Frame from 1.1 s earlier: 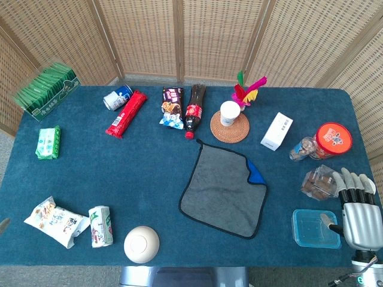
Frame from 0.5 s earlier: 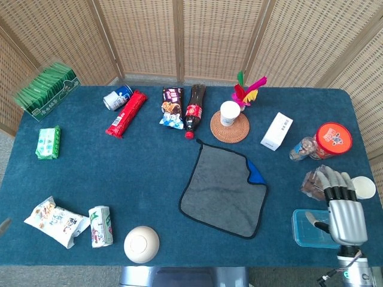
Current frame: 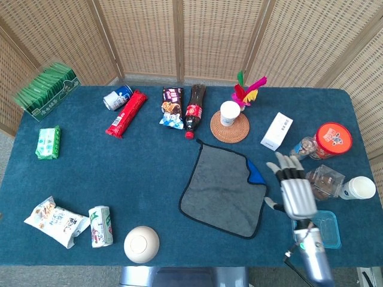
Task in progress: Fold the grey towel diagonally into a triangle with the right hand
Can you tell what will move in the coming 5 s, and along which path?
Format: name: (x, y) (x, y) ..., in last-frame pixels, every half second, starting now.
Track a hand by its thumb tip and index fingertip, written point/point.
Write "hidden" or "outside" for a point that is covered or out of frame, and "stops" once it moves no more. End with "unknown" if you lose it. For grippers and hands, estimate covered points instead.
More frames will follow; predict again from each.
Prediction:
grey and blue towel: (224, 189) (224, 189) (224, 189) (224, 189) (224, 189) (224, 189) (224, 188) (223, 189) (220, 190) (216, 192) (213, 194)
right robot hand: (266, 199)/(268, 164) (247, 191)/(247, 161) (249, 188)/(249, 160) (253, 186)/(252, 159) (257, 185)/(257, 159) (258, 182)/(259, 164) (260, 177)/(260, 168) (259, 179)/(260, 173) (245, 184)/(245, 179) (228, 191)/(228, 186) (212, 198)/(212, 194)
left robot hand: (1, 214)/(0, 178) (1, 211)/(0, 175) (5, 210)/(0, 173) (7, 209)/(0, 173) stops

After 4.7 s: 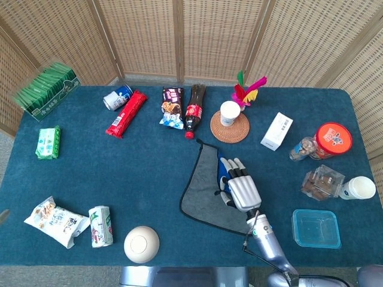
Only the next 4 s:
right robot hand: (222, 193)/(222, 188) (205, 202)/(205, 197) (193, 207)/(193, 203) (191, 207)/(191, 203) (188, 208)/(188, 204) (187, 209)/(187, 204) (185, 218)/(180, 196) (186, 213)/(181, 186) (219, 187)/(222, 150)

